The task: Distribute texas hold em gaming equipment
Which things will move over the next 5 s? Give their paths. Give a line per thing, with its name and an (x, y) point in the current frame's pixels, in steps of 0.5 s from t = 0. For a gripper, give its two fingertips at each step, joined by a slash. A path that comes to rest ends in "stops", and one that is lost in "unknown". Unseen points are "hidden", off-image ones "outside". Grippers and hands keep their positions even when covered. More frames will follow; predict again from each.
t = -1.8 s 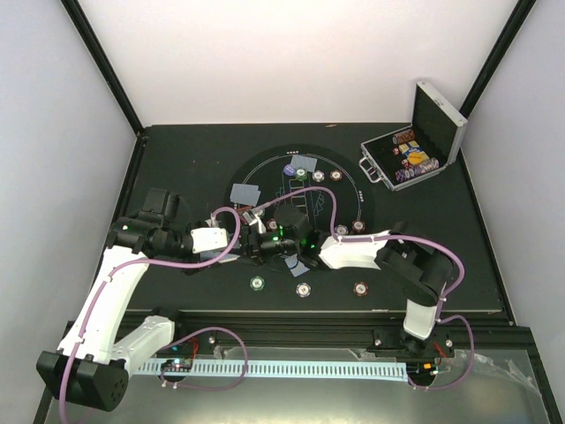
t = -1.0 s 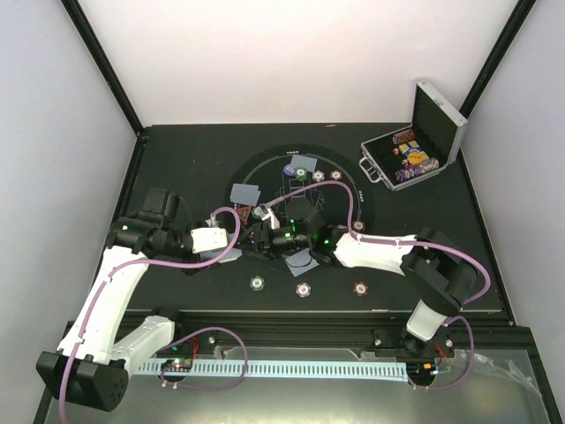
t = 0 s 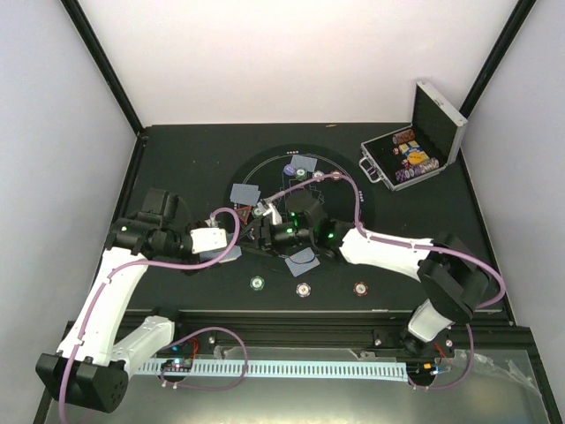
blue-backed playing card: (227, 249) (225, 249) (227, 249) (227, 249) (229, 249) (234, 248) (237, 246) (239, 244) (247, 234) (268, 209) (288, 184)
right gripper: (238, 236)/(241, 246) (230, 241)/(233, 251) (233, 240)/(235, 250) (232, 243)/(232, 249) (234, 246)/(234, 250) (237, 244)/(237, 248) (241, 243)/(241, 247) (245, 244)/(245, 248) (255, 234)/(256, 237) (276, 206)/(277, 209) (296, 177)/(298, 182)

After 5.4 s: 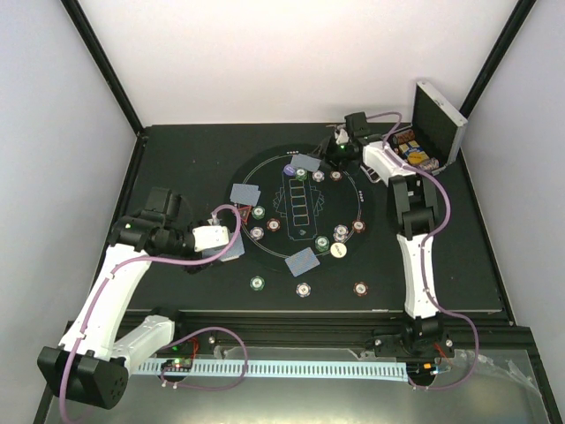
right gripper: (314, 153)/(316, 157) (285, 190)/(287, 196) (256, 227)/(259, 236) (236, 248)/(239, 258) (231, 243)/(233, 254) (233, 243)/(234, 251) (234, 244)/(235, 249) (231, 244)/(233, 253) (236, 246)/(236, 251) (234, 244)/(236, 253) (234, 250)/(235, 257)

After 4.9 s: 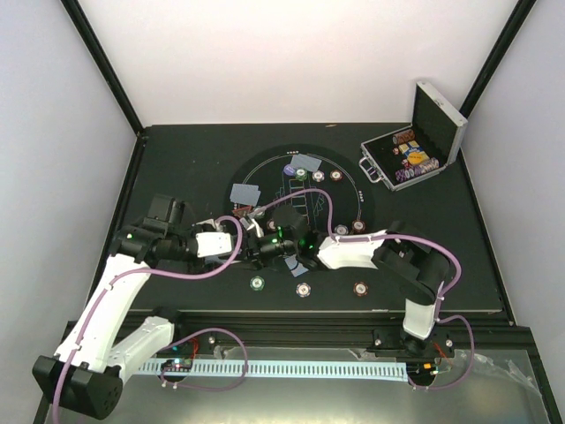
right gripper: (231, 248)/(233, 257) (239, 250)/(239, 254) (239, 248)/(239, 252) (240, 252)/(240, 256) (240, 254)/(240, 258) (242, 254)/(242, 258) (243, 252)/(243, 259) (243, 252)/(244, 260) stops

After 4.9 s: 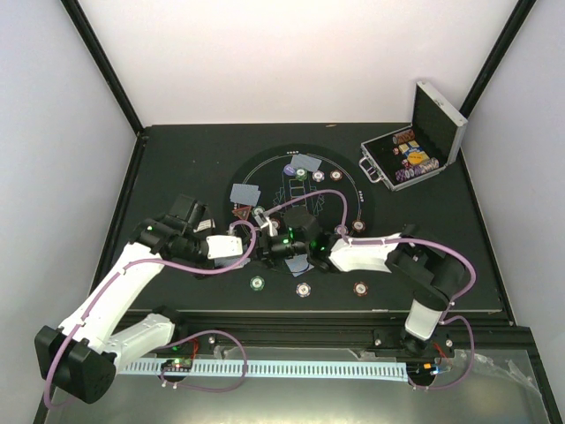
blue-backed playing card: (235, 256) (235, 256) (235, 256) (236, 255) (235, 255) (239, 254) (247, 250) (253, 245) (269, 243) (301, 254) (301, 261)
right gripper: (246, 251)/(248, 260) (246, 252)/(247, 260) (246, 253)/(247, 260) (250, 249)/(252, 257) (246, 250)/(249, 259) (248, 253)/(249, 258) (255, 248)/(255, 252) (259, 244)/(259, 247) (276, 241)/(277, 245) (304, 251)/(305, 255) (305, 250)/(307, 257)

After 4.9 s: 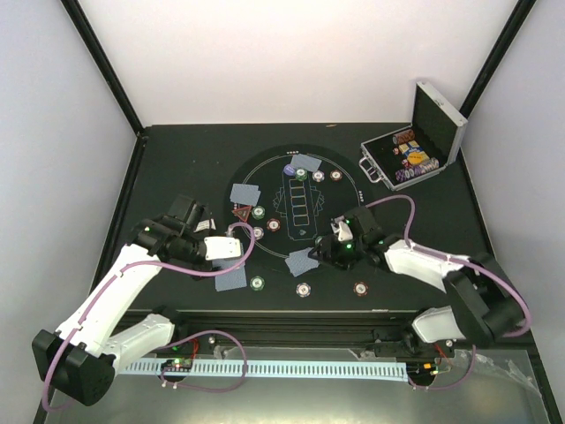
blue-backed card with red pips: (230, 256) (230, 255) (230, 254) (230, 254) (231, 255) (232, 255) (239, 251) (248, 245) (267, 231) (291, 177) hidden
right gripper: (307, 253)/(310, 259) (290, 235)/(291, 246) (247, 245)/(250, 257) (239, 247)/(242, 259) (240, 250)/(243, 259) (242, 253)/(244, 259) (248, 249)/(248, 253) (252, 244)/(252, 248) (268, 230)/(269, 234) (291, 179)/(294, 181) (283, 186)/(287, 187)

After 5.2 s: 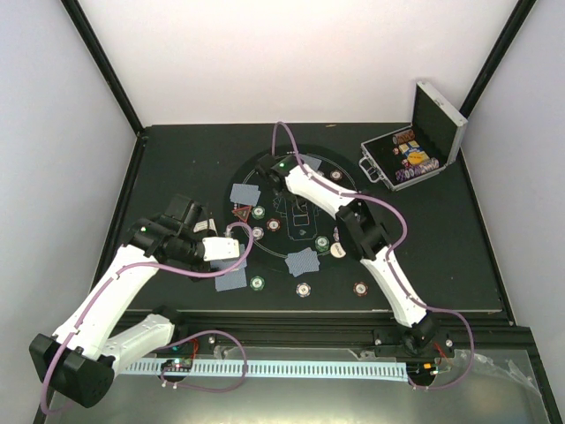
blue-backed playing card: (231, 257) (231, 257) (231, 257) (231, 257) (231, 256) (231, 256) (234, 256) (244, 255) (261, 249) (293, 227) (322, 203)
right gripper: (277, 194)/(281, 195) (278, 206)/(284, 206) (276, 205)/(286, 207) (271, 210)/(274, 221) (244, 241)/(247, 253) (241, 247)/(245, 259) (243, 252)/(245, 259) (247, 251)/(248, 256) (259, 245)/(259, 248) (289, 223)/(291, 226) (320, 202)/(324, 202)

